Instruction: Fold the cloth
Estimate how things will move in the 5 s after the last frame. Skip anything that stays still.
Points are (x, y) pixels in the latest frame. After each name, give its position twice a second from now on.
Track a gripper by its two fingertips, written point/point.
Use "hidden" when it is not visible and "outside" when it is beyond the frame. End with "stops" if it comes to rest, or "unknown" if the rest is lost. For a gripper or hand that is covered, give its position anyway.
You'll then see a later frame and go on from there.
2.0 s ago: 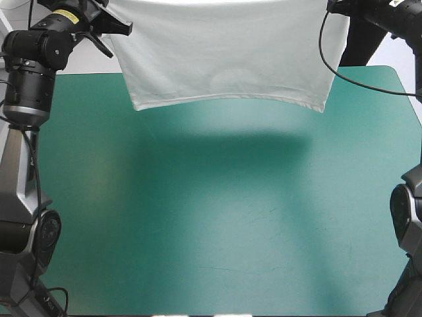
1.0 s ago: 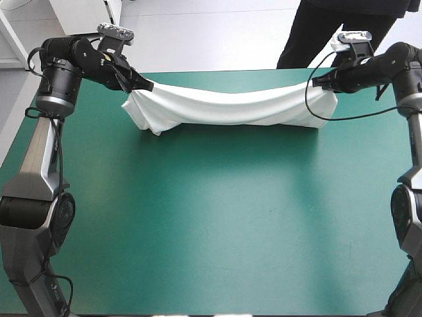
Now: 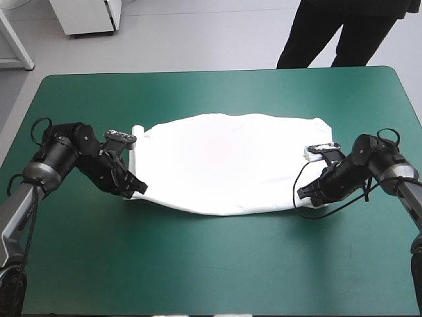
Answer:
white cloth: (230, 163) (229, 172) (228, 174) (228, 174) (228, 174) (228, 174) (228, 174) (228, 174) (232, 174) stops
left gripper: (129, 195)/(131, 196) (126, 216)/(129, 217) (122, 211)/(128, 216) (107, 164)/(118, 179) (117, 167)/(134, 171) (115, 176)/(134, 178) (121, 182)/(132, 183) (129, 172)/(132, 173) (149, 174)/(152, 175) (158, 178)/(164, 180) (147, 161)/(164, 165)
right gripper: (315, 203)/(317, 204) (318, 210)/(320, 211) (314, 208)/(324, 212) (320, 187)/(338, 195) (320, 182)/(338, 190) (316, 183)/(334, 190) (314, 184)/(332, 191) (314, 184)/(332, 191) (314, 184)/(332, 191) (318, 183)/(336, 189) (318, 172)/(336, 178)

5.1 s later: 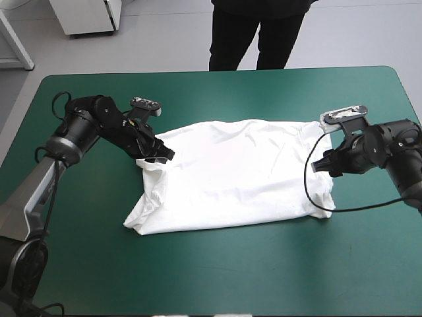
left gripper: (146, 158)/(164, 162) (139, 153)/(157, 159) (135, 149)/(153, 156) (137, 141)/(147, 154) (138, 139)/(144, 155) (137, 138)/(143, 155) (135, 138)/(141, 156) (125, 158)/(131, 176) (113, 183)/(120, 199) (120, 202)/(133, 214) (127, 216)/(144, 221)
right gripper: (318, 170)/(336, 176) (312, 150)/(329, 154) (317, 160)/(339, 159) (318, 159)/(323, 159) (300, 154)/(304, 154) (293, 162)/(297, 162) (294, 165)/(299, 165) (307, 165)/(318, 169) (321, 166)/(338, 174) (330, 195)/(348, 202) (329, 198)/(347, 205)

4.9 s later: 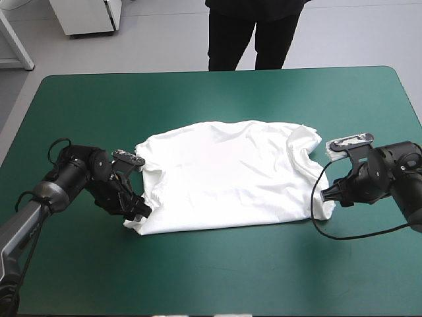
white cloth: (230, 176) (230, 176) (230, 176) (230, 176) (230, 177) (230, 179) (229, 174) (228, 169) (225, 167) stops
left gripper: (126, 215)/(143, 219) (129, 219)/(146, 227) (132, 220)/(144, 226) (136, 222)/(142, 225) (136, 222)/(140, 223) (125, 213)/(128, 215) (122, 197)/(124, 199) (130, 176)/(133, 178) (136, 168)/(139, 170) (136, 166)/(141, 170) (128, 158)/(143, 160)
right gripper: (328, 199)/(347, 205) (331, 197)/(349, 204) (325, 204)/(344, 207) (319, 210)/(339, 211) (320, 214)/(326, 213) (329, 207)/(333, 207) (330, 189)/(333, 190) (319, 155)/(322, 156) (310, 147)/(312, 147) (304, 147)/(309, 147) (311, 132)/(326, 133)

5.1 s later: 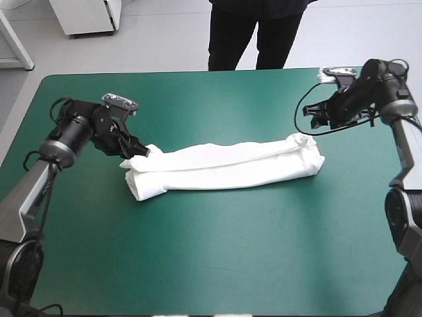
white cloth: (223, 166) (223, 166) (223, 166) (223, 166) (223, 166) (223, 166) (222, 166) (222, 164) (222, 161) (223, 157) (214, 159)
left gripper: (125, 155)/(144, 157) (161, 151)/(175, 154) (197, 147)/(206, 150) (226, 150)/(230, 152) (228, 164)/(230, 166) (228, 164)/(230, 166) (228, 164)/(230, 166) (226, 163)/(229, 165) (225, 163)/(228, 165) (224, 162)/(226, 164) (200, 136)/(203, 138)
right gripper: (313, 127)/(331, 128) (331, 139)/(347, 141) (345, 148)/(359, 151) (336, 147)/(350, 150) (316, 154)/(334, 158) (310, 159)/(326, 165) (307, 157)/(313, 161) (307, 147)/(310, 150) (307, 135)/(309, 137) (307, 122)/(309, 124) (287, 118)/(289, 121)

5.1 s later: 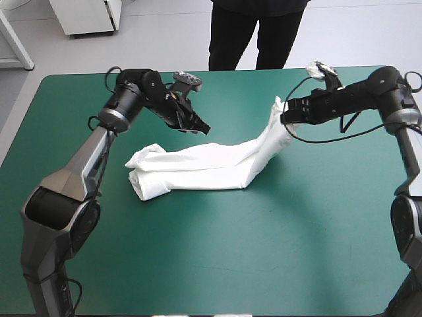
white cloth: (212, 160) (197, 155) (188, 163) (181, 168) (179, 170) (179, 170) (179, 170) (179, 170) (183, 170) (218, 167) (274, 163)
left gripper: (194, 130)/(197, 132) (162, 121)/(165, 122) (153, 121)/(156, 123) (146, 120)/(149, 122) (141, 119)/(144, 121) (136, 118)/(138, 121) stops
right gripper: (282, 118)/(284, 121) (222, 113)/(224, 116) (180, 145)/(182, 148) (155, 165)/(160, 166) (171, 156)/(182, 156) (227, 128)/(242, 127) (223, 155)/(239, 155) (219, 170)/(231, 169) (225, 172)/(230, 172) (260, 173)/(263, 174) (316, 177)/(319, 177)

